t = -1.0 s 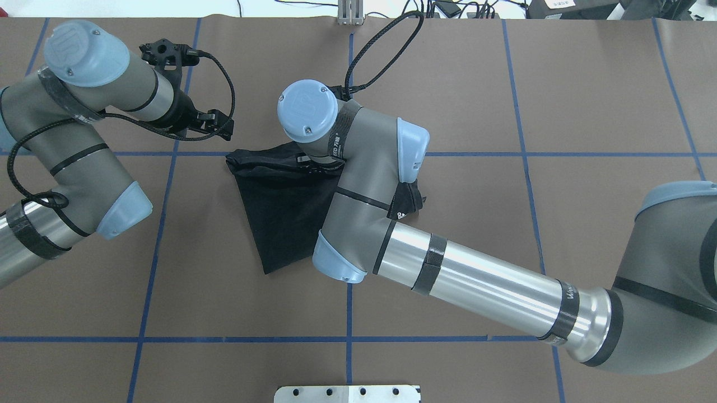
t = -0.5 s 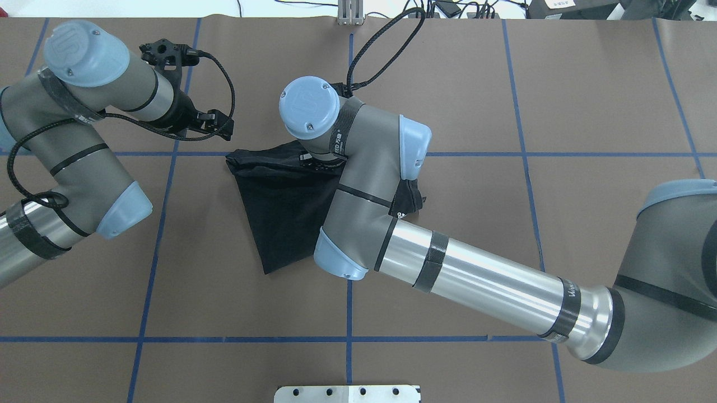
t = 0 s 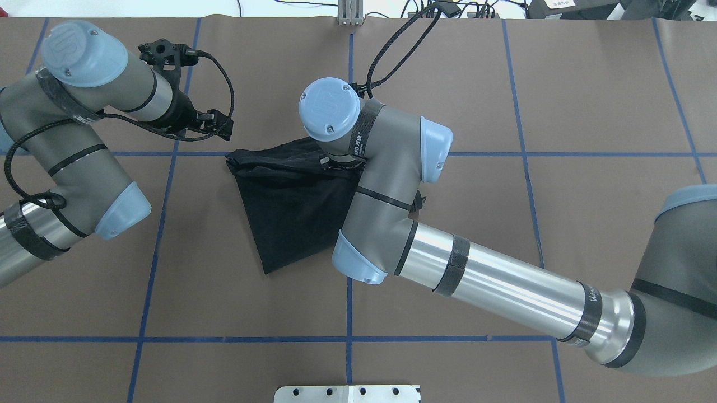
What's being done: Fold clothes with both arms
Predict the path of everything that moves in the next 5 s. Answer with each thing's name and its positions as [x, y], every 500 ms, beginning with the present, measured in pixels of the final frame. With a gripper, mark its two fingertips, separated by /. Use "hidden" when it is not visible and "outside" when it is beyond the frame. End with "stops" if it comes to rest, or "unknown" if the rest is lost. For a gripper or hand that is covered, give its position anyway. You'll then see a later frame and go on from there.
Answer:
robot's left gripper: [187, 133]/[228, 136] [187, 133]/[228, 136] [187, 133]/[228, 136] [187, 133]/[228, 136] [189, 135]/[230, 138] [179, 125]/[220, 129] [99, 98]/[142, 112] outside/[3, 91] outside outside outside
robot's right gripper: [357, 167]/[358, 166] [365, 137]/[365, 137] [363, 100]/[364, 100] [369, 96]/[371, 96] [366, 87]/[390, 85] [394, 68]/[433, 64] [491, 84]/[531, 76] [619, 108]/[660, 93] outside outside outside

